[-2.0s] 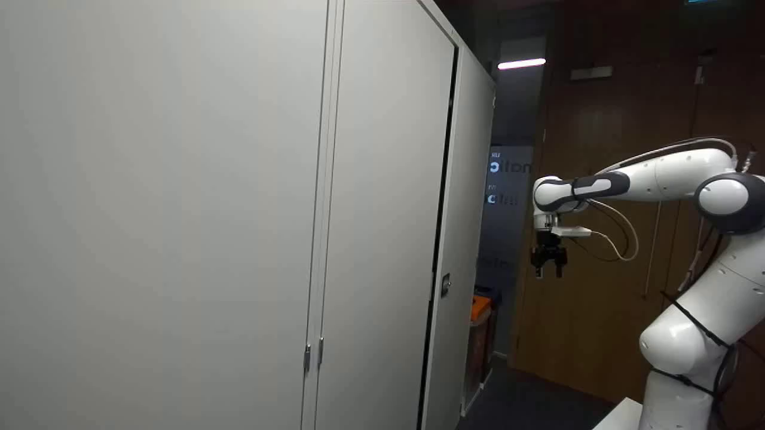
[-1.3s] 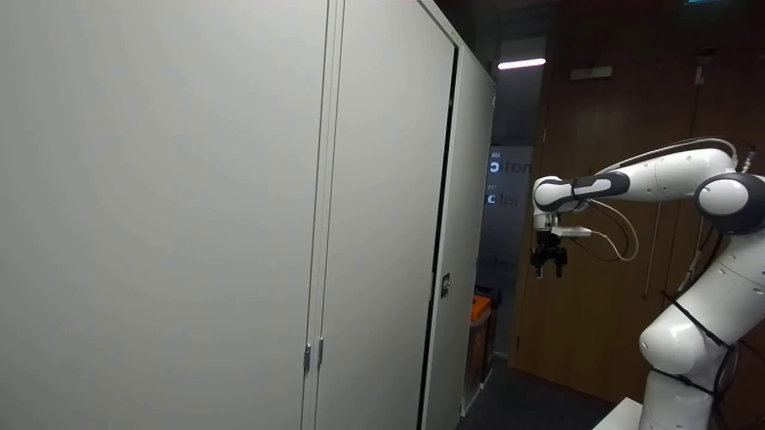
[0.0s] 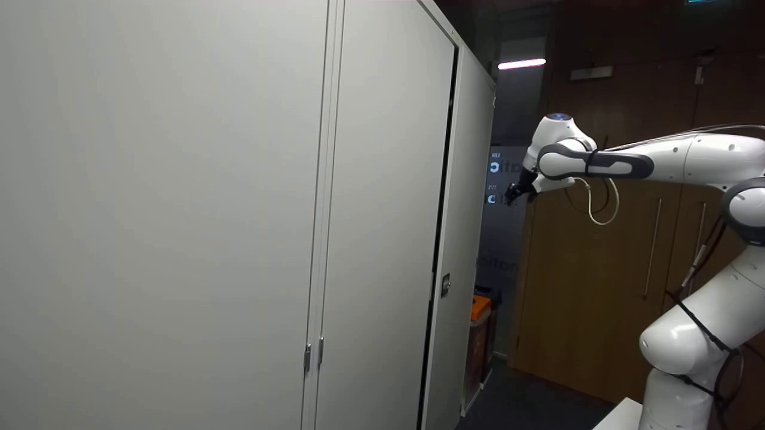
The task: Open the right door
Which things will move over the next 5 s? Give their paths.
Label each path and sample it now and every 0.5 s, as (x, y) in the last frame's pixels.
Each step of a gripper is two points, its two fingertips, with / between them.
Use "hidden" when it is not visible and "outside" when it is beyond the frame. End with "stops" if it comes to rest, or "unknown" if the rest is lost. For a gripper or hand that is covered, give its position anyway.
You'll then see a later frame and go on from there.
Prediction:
gripper: (528, 201)/(509, 205) (518, 172)/(498, 175) (501, 153)/(481, 157) (485, 143)/(465, 148) (472, 140)/(453, 144) (465, 139)/(446, 142) (466, 138)/(447, 142) (468, 139)/(449, 141) (471, 139)/(451, 141) (478, 138)/(457, 141) (489, 139)/(468, 141)

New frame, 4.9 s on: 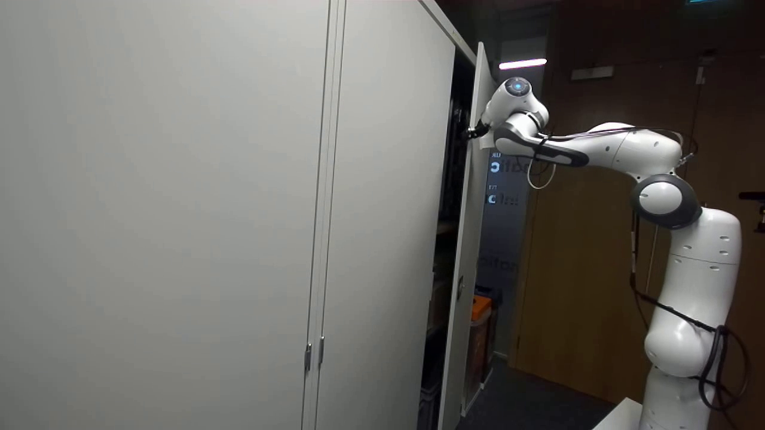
grey metal cabinet door: (469, 266) (474, 269) (482, 270) (490, 272) (499, 274) (509, 275) (518, 276) stops
gripper: (487, 139)/(466, 141) (502, 142)/(479, 144) (520, 145)/(496, 146) (540, 148)/(515, 151) (558, 157)/(532, 158) (581, 171)/(555, 171) (602, 178)/(575, 178) (627, 188)/(598, 188) (623, 196)/(594, 196) (597, 194)/(569, 196) (583, 191)/(556, 192)

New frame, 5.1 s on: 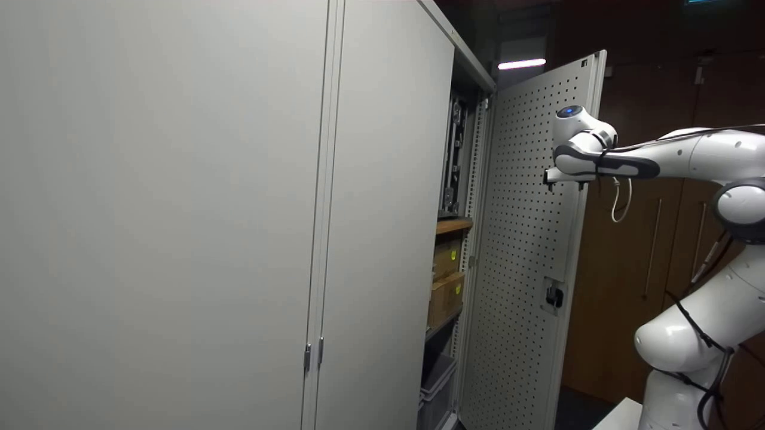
gripper: (579, 189)/(553, 190) (565, 186)/(541, 184) (557, 189)/(534, 186) (552, 187)/(538, 187) (552, 183)/(551, 183) (555, 180)/(555, 180) (564, 181)/(563, 181) (575, 183)/(575, 183) (587, 185)/(587, 185) (591, 186)/(591, 186) (594, 187)/(593, 187)

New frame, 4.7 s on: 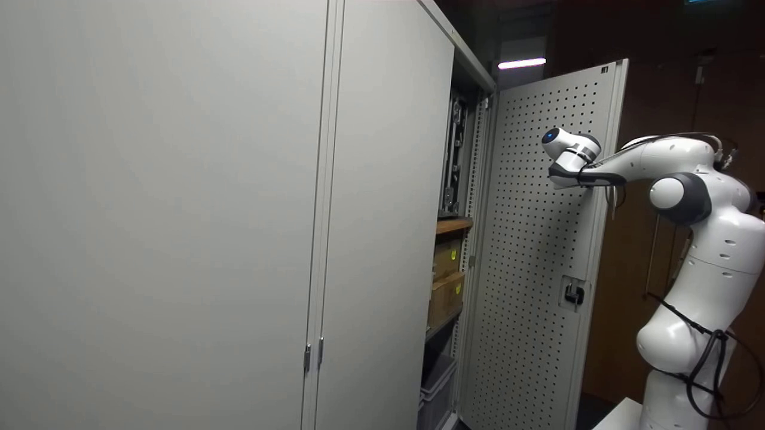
gripper: (592, 187)/(591, 187) (595, 188)/(595, 188) (601, 192)/(601, 192) (607, 195)/(607, 195) (609, 196)/(609, 196) (609, 198)/(608, 198) (593, 196)/(593, 196) (552, 188)/(551, 189) (515, 193)/(515, 193) (492, 199)/(492, 199) (487, 204)/(487, 204)

